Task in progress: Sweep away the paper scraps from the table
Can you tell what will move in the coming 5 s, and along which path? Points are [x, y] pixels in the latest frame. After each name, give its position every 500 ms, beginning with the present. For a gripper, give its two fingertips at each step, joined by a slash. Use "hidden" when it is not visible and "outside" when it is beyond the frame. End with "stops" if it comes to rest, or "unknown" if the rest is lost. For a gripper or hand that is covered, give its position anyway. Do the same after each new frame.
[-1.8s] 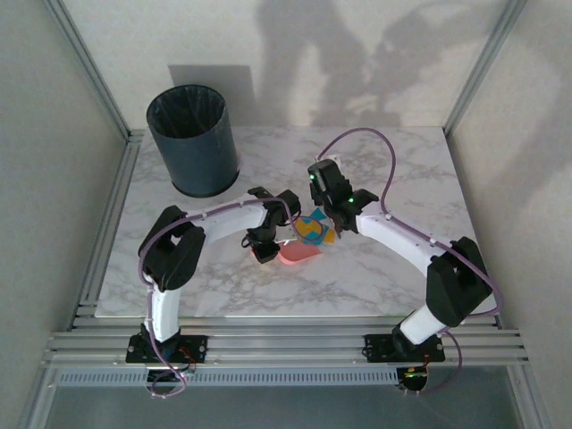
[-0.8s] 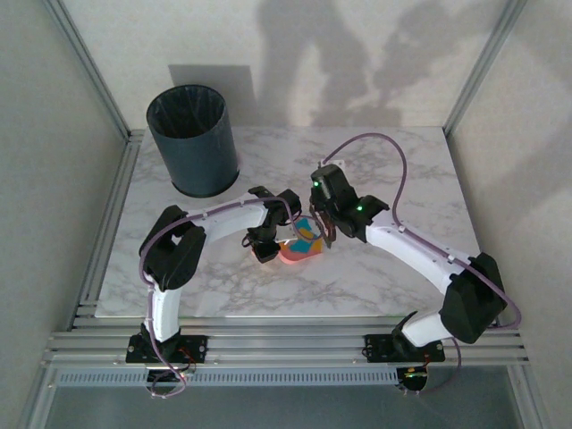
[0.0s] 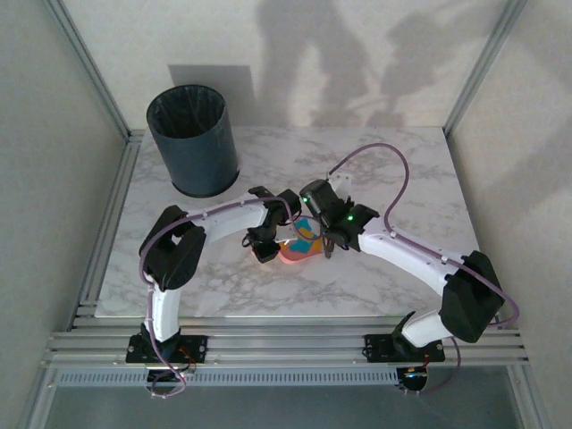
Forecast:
pink dustpan: [291, 245] [291, 245] [291, 245] [291, 245] [291, 245] [291, 245] [291, 245] [291, 244] [288, 235] [284, 210] [284, 180]
brown hand brush: [328, 228] [324, 228] [330, 223] [324, 216] [318, 217] [316, 218] [320, 220] [330, 221] [349, 223] [353, 227] [350, 228]
blue paper scrap: [301, 245] [299, 246] [299, 246] [299, 246] [297, 247] [295, 249] [294, 250] [294, 250] [291, 241] [289, 216] [289, 186]
blue paper scrap: [302, 224] [301, 224] [301, 224] [301, 224] [300, 225] [298, 226] [297, 227] [297, 227] [293, 218] [286, 194] [283, 164]
yellow paper scrap: [316, 245] [312, 246] [311, 247] [311, 247] [310, 247] [308, 249] [307, 249] [307, 249] [304, 240] [302, 213] [303, 182]
yellow paper scrap: [306, 233] [304, 234] [304, 234] [304, 234] [303, 236] [302, 239] [301, 240] [300, 240] [297, 231] [293, 205] [290, 174]
yellow paper scrap: [289, 243] [286, 245] [286, 245] [286, 245] [286, 246] [285, 247] [285, 248] [285, 248] [282, 239] [279, 216] [278, 188]
robot's left gripper: [260, 252]/[263, 258] [260, 252]/[263, 258] [260, 252]/[263, 258] [260, 252]/[263, 258] [260, 252]/[263, 258] [260, 252]/[263, 258] [260, 252]/[263, 258] [260, 252]/[264, 258] [259, 246]/[263, 252] [255, 225]/[259, 231] [258, 203]/[263, 207]
robot's right gripper: [329, 197]/[337, 198] [323, 196]/[331, 197] [327, 191]/[335, 191] [316, 185]/[324, 184] [309, 187]/[318, 186] [309, 191]/[317, 190] [316, 192]/[324, 192] [331, 191]/[339, 192] [360, 193]/[368, 196] [368, 197]/[375, 200] [365, 198]/[372, 201]

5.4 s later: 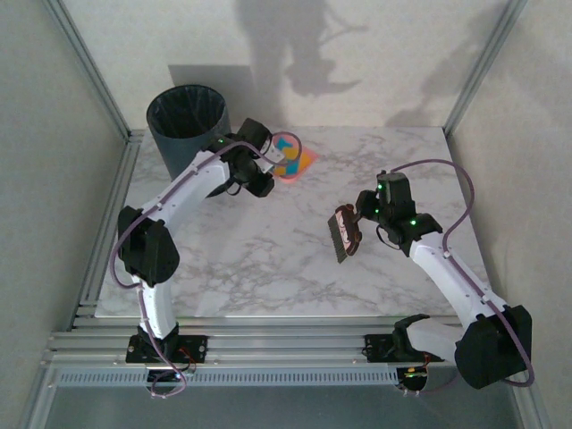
pink dustpan: [286, 160] [275, 133] [255, 113] [233, 97] [221, 84] [212, 76] [210, 75] [209, 75] [205, 76] stops
blue paper scrap: [291, 167] [281, 140] [262, 118] [240, 97] [224, 77] [213, 68] [210, 76] [206, 85] hidden hidden hidden
blue paper scrap: [283, 143] [269, 117] [247, 97] [225, 83] [214, 73] [207, 66] hidden hidden hidden hidden hidden
yellow paper scrap: [305, 160] [293, 130] [272, 106] [247, 90] [226, 83] [215, 83] [219, 93] [223, 103] [220, 103] stops
yellow paper scrap: [290, 153] [276, 125] [254, 105] [232, 92] [219, 88] [213, 89] [217, 99] [222, 109] stops
yellow paper scrap: [280, 170] [270, 144] [251, 124] [234, 112] [227, 109] [223, 110] [222, 113] [221, 117] stops
robot's left gripper: [261, 185]/[266, 189] [253, 162]/[260, 165] [236, 148]/[243, 151] [224, 127]/[230, 127] [223, 121]/[228, 119] [228, 113]/[231, 109] [231, 111]/[232, 107] [230, 108]/[230, 103] [227, 104]/[225, 99] [223, 105]/[220, 99] [224, 107]/[224, 101]

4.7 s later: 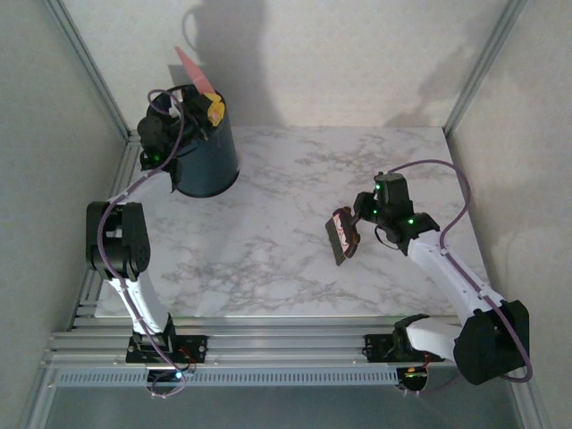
pink dustpan: [198, 78] [219, 73] [258, 88] [288, 134] [299, 174] [298, 196] stops
brown hand brush: [348, 231] [348, 232] [348, 232] [350, 233] [352, 234] [354, 234] [355, 232] [357, 220] [360, 209] [356, 198] [342, 187]
robot's left gripper: [223, 105]/[220, 99] [228, 98]/[231, 93] [255, 122]/[261, 122] [271, 165]/[278, 167] [277, 199]/[283, 203] [274, 215]/[279, 219] [274, 220]/[279, 224] [271, 217]/[280, 225] [274, 197]/[284, 205] [237, 166]/[251, 171] [212, 174]/[227, 177]
robot's right gripper: [361, 201]/[368, 204] [361, 202]/[368, 204] [361, 201]/[369, 204] [362, 202]/[370, 204] [365, 203]/[372, 205] [366, 203]/[374, 205] [367, 203]/[374, 205] [367, 202]/[375, 205] [368, 198]/[376, 200] [355, 166]/[363, 165] [321, 165]/[328, 161]

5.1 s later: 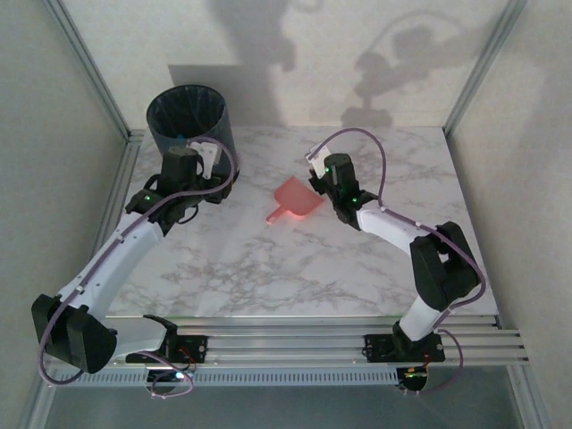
brown hand brush: [340, 185] [328, 192] [323, 196] [319, 199] [316, 196] stops
robot's left gripper: [211, 175]/[226, 178] [209, 176]/[225, 179] [209, 176]/[225, 180] [209, 176]/[225, 180] [209, 177]/[225, 180] [195, 172]/[213, 171] [162, 203]/[182, 198] [141, 216]/[166, 206] [140, 215]/[170, 203] [151, 213]/[181, 206] [154, 204]/[184, 198]
robot's right gripper: [317, 166]/[324, 162] [305, 176]/[312, 171] [303, 181]/[309, 176] [297, 199]/[309, 190] [298, 220]/[315, 206] [312, 208]/[334, 199] [371, 193]/[398, 195] [395, 206]/[421, 212] [394, 207]/[420, 214] [382, 207]/[407, 211] [376, 207]/[405, 211]

